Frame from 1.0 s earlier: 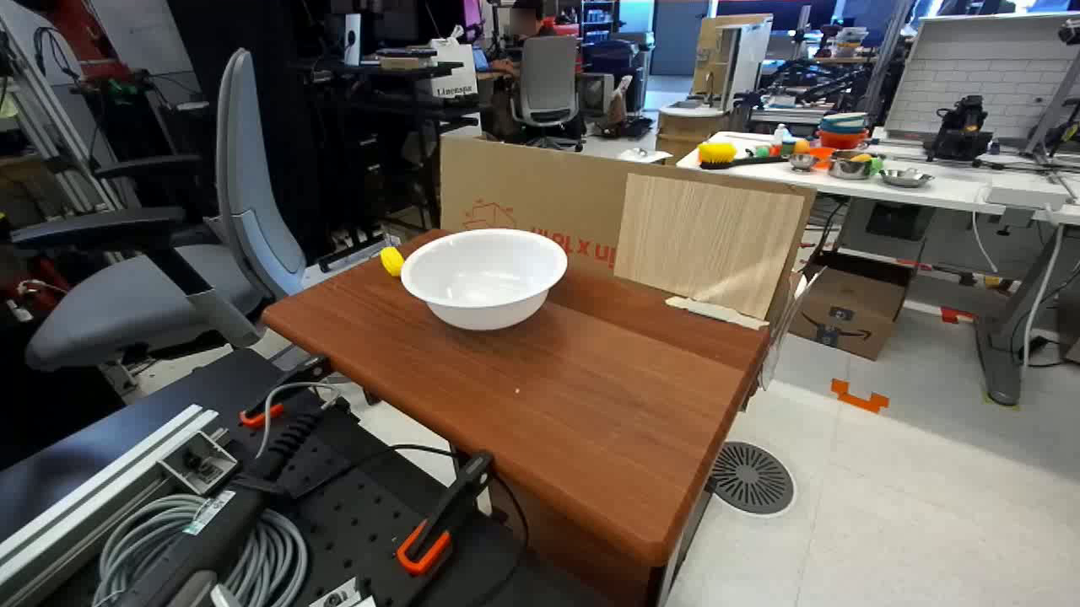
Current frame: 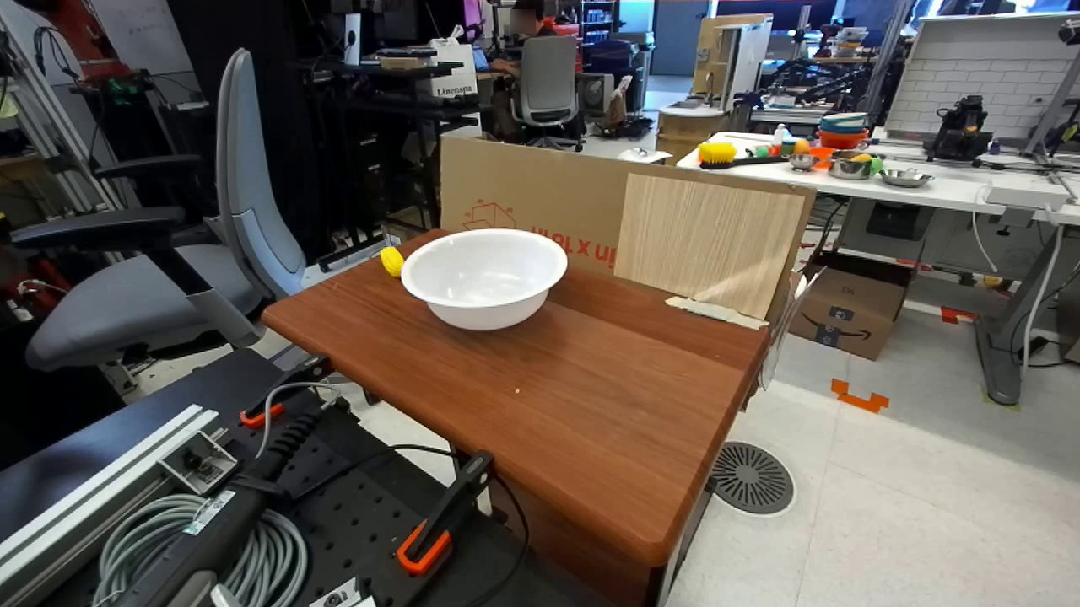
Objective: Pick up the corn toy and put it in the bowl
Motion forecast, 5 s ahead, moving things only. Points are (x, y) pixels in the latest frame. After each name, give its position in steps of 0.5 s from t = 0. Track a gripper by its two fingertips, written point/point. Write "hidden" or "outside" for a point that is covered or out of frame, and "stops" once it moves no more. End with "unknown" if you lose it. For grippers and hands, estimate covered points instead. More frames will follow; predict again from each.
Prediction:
gripper: outside (438, 8)/(343, 23) (436, 61)/(365, 81) (415, 106)/(344, 118) (414, 147)/(343, 159) (414, 147)/(344, 158) (411, 204)/(347, 212) (418, 245)/(357, 250) (426, 245)/(369, 252) (421, 252)/(366, 260) (417, 263)/(374, 269)

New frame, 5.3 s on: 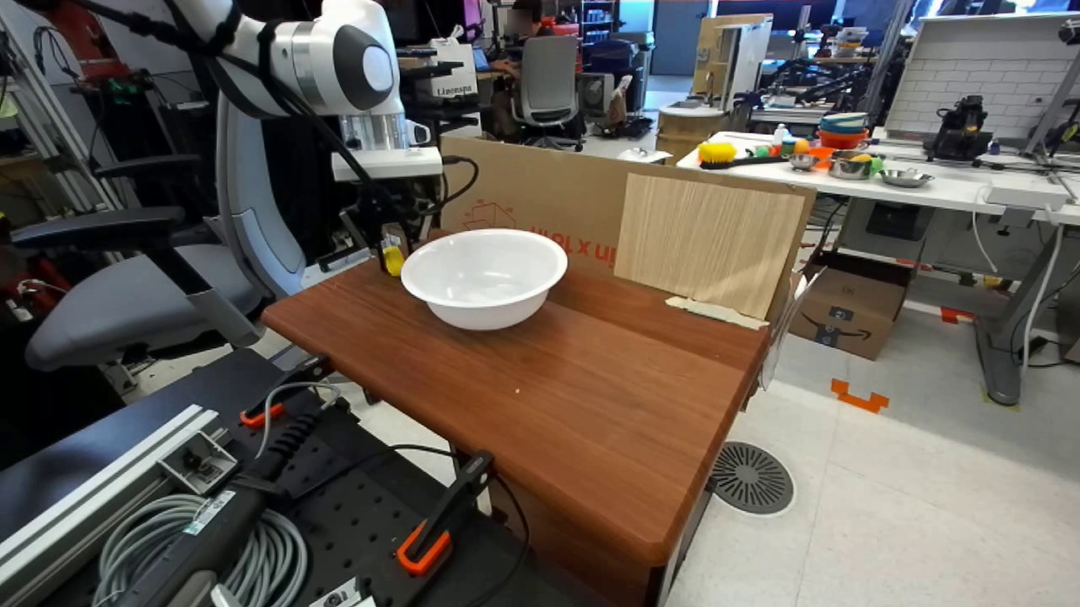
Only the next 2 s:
yellow corn toy: (393, 260) (393, 249) (389, 207) (413, 186) (467, 223)
gripper: (412, 263)/(385, 267) (404, 257)/(387, 260) (396, 203)/(378, 206) (435, 186)/(415, 187) (486, 239)/(466, 237)

